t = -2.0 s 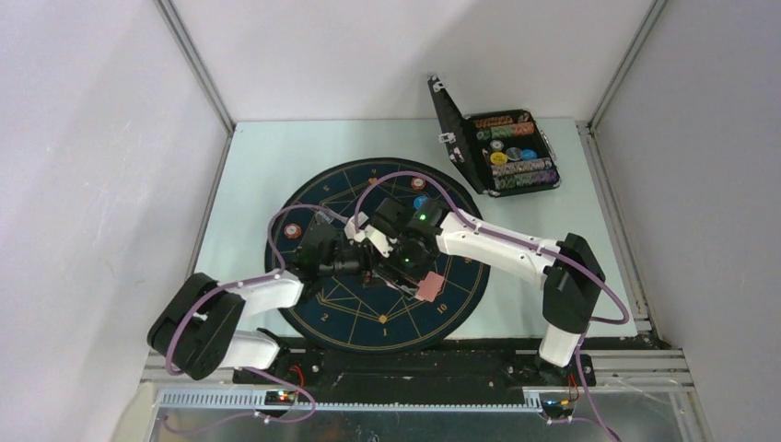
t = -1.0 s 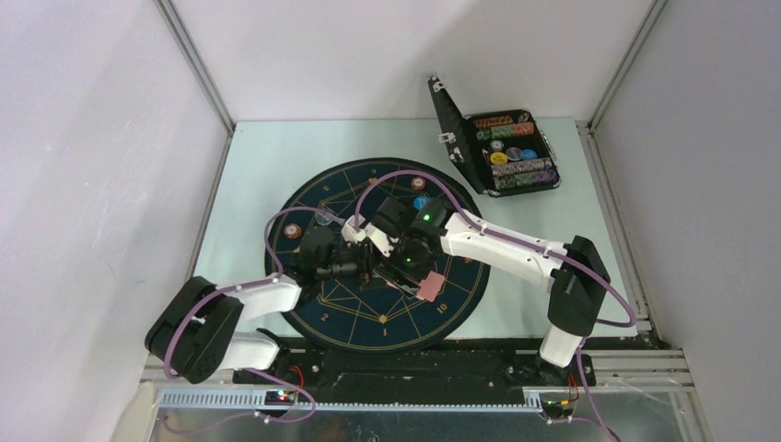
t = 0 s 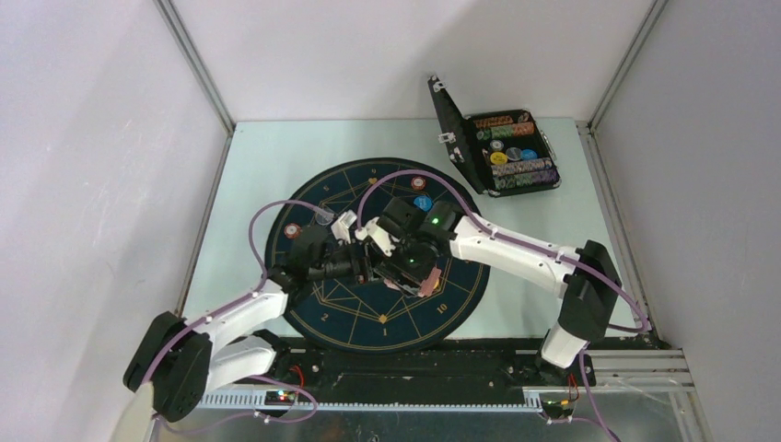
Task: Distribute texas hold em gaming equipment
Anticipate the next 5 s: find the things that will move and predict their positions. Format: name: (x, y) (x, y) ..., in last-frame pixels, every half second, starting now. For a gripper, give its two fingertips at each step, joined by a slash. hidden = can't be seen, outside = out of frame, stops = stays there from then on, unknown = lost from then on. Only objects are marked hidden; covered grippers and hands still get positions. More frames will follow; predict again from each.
deck of red-backed cards: (422, 281) (422, 280) (422, 280) (421, 279) (420, 278) (421, 277) (421, 277) (422, 277) (424, 276) (427, 272) (434, 263)
red-backed playing card: hidden hidden hidden hidden hidden hidden (404, 273) (401, 268) (395, 263) (384, 255) (370, 246)
left gripper: (390, 256)/(390, 277) (390, 256)/(390, 278) (392, 256)/(392, 278) (393, 256)/(393, 278) (393, 256)/(393, 278) (393, 256)/(393, 274) (390, 258)/(390, 271) (386, 259)/(386, 267) (381, 259)/(381, 264) (371, 254)/(371, 257) (358, 246)/(358, 249)
right gripper: (417, 294)/(426, 281) (419, 294)/(427, 280) (419, 294)/(427, 280) (417, 294)/(425, 280) (416, 294)/(425, 280) (419, 293)/(427, 280) (420, 293)/(428, 280) (421, 294)/(430, 280) (421, 294)/(430, 279) (422, 289)/(432, 276) (426, 276)/(438, 263)

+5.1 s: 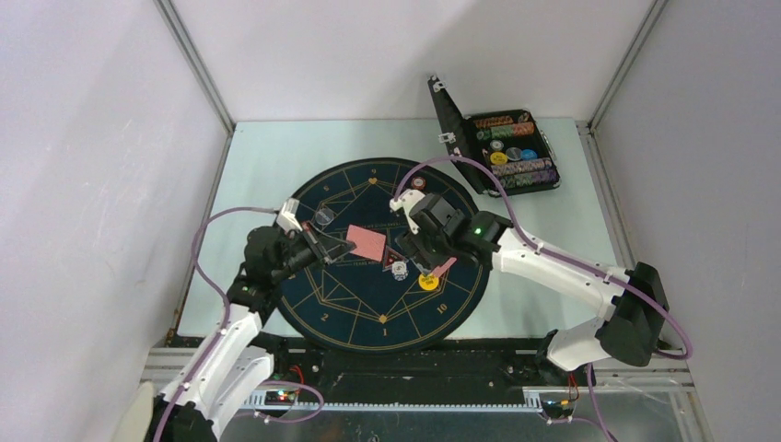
deck of red-backed cards: (436, 260) (444, 254) (450, 253) (453, 253) (454, 254) (451, 259) (442, 270) (435, 277) (433, 278) stops
red-backed playing card: (366, 243) (372, 254) (415, 297) (435, 305) stops
left gripper: (354, 244)/(354, 247) (361, 254)/(361, 256) (406, 291)/(406, 295) (426, 298)/(426, 301) (426, 299)/(426, 304) (410, 273)/(413, 286) (400, 254)/(404, 272) (402, 253)/(404, 272) stops
right gripper: (427, 272)/(439, 260) (433, 265)/(445, 253) (439, 263)/(451, 250) (442, 263)/(454, 250) (443, 263)/(455, 251) (441, 271)/(454, 258) (437, 284)/(447, 271) (432, 293)/(442, 280) stops

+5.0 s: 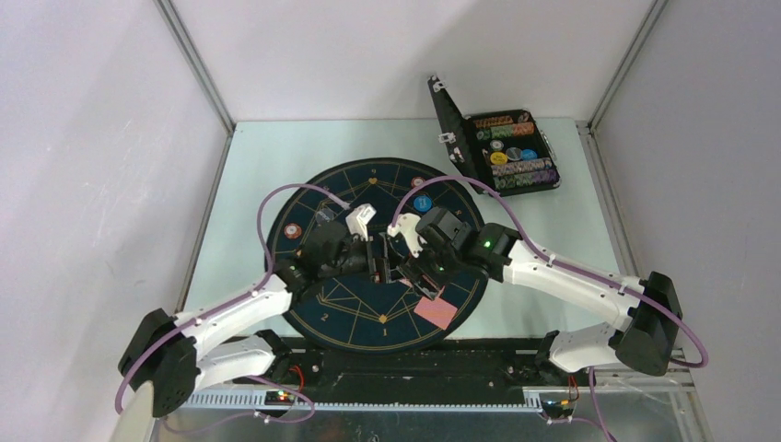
deck of red-backed cards: (428, 280) (428, 280) (428, 279) (428, 278) (428, 277) (430, 277) (433, 271) (437, 264) (441, 257) stops
red-backed playing card: (417, 276) (415, 274) (417, 274) (415, 272) (410, 268) (399, 262) (366, 263) (333, 265) (299, 267) (287, 271) (286, 262)
left gripper: (406, 256)/(406, 276) (404, 256)/(404, 274) (407, 256)/(406, 276) (406, 257)/(406, 274) (400, 258)/(400, 266) (389, 261)/(389, 265) (356, 265)/(357, 269) (323, 269)/(324, 273) (290, 273)/(291, 277) (279, 276)/(281, 280) (278, 267)/(280, 271)
right gripper: (431, 298)/(441, 284) (432, 298)/(442, 284) (432, 297)/(442, 284) (432, 296)/(442, 284) (432, 296)/(442, 283) (432, 295)/(442, 283) (434, 289)/(444, 276) (437, 281)/(447, 269) (439, 274)/(450, 262) stops

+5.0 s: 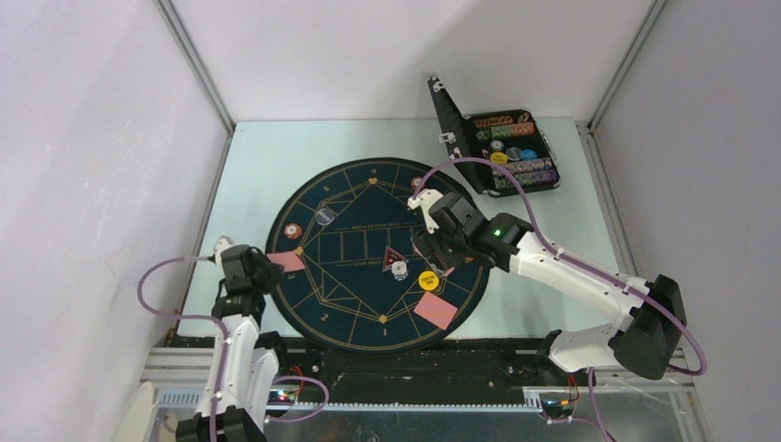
deck of red-backed cards: (442, 256) (442, 255) (443, 254) (443, 254) (440, 258) (433, 268) (430, 273) stops
red-backed playing card: (286, 261) (294, 198) (317, 158) (328, 183) stops
left gripper: (278, 266)/(279, 270) (287, 201)/(287, 205) (309, 157)/(307, 160) (320, 178)/(314, 183) (328, 176)/(307, 189) (371, 220)/(367, 232) (398, 241)/(400, 257) (412, 245)/(409, 269) (410, 247)/(409, 268) (406, 250)/(406, 264) (403, 254)/(403, 262)
right gripper: (439, 274)/(450, 261) (440, 272)/(451, 260) (441, 271)/(451, 259) (441, 271)/(451, 259) (440, 274)/(451, 262) (436, 285)/(446, 272) (434, 291)/(444, 278) stops

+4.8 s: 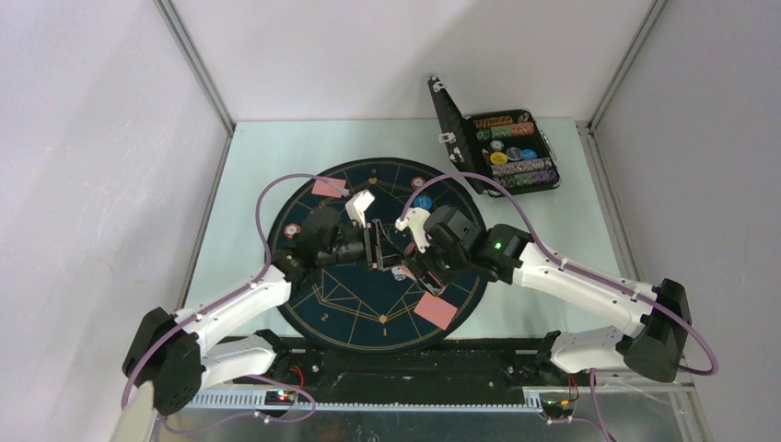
deck of red-backed cards: (427, 275) (427, 275) (429, 274) (432, 269) (440, 259) (452, 249) (457, 247) (458, 247) (453, 251) (438, 264) (430, 274)
red-backed playing card: (416, 266) (412, 264) (401, 258) (383, 245) (375, 230) (424, 204) hidden hidden (456, 212) stops
left gripper: (404, 253)/(404, 263) (399, 256)/(399, 261) (387, 253)/(387, 257) (367, 244)/(367, 248) (362, 232)/(362, 236) (414, 203)/(414, 206) (440, 203)/(438, 207) (444, 205)/(440, 212) (427, 206)/(420, 225) (400, 238)/(401, 248) (404, 253)/(405, 269)
right gripper: (433, 294)/(443, 282) (433, 294)/(443, 282) (433, 293)/(443, 281) (435, 287)/(445, 275) (440, 276)/(452, 264) (446, 267)/(460, 256) (451, 263)/(465, 252) (451, 263)/(465, 252) (449, 267)/(461, 256) (440, 282)/(451, 270) (436, 294)/(446, 281)

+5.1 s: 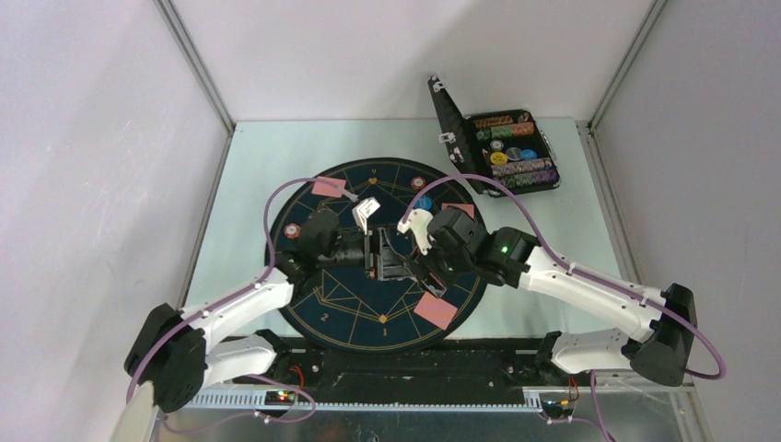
deck of red-backed cards: (428, 276) (427, 277) (427, 277) (427, 277) (429, 274) (432, 268) (443, 259) (452, 255) (453, 256) (452, 258) (449, 262)
red-backed playing card: hidden hidden hidden (411, 266) (403, 259) (392, 256) (397, 282) (406, 302) (407, 302) (411, 305) (416, 310)
left gripper: (409, 255)/(409, 275) (417, 254)/(413, 278) (412, 255)/(410, 273) (402, 256)/(402, 265) (389, 253)/(389, 258) (374, 253)/(374, 257) (367, 258)/(367, 262) (377, 271)/(378, 278) (398, 275)/(398, 290) (410, 267)/(408, 288) (410, 263)/(409, 283)
right gripper: (436, 297)/(445, 284) (435, 298)/(444, 286) (434, 298)/(444, 286) (434, 298)/(444, 286) (435, 294)/(445, 282) (437, 287)/(447, 275) (443, 276)/(454, 264) (447, 271)/(460, 259) (448, 272)/(461, 259) (449, 275)/(461, 262) (448, 279)/(460, 267)

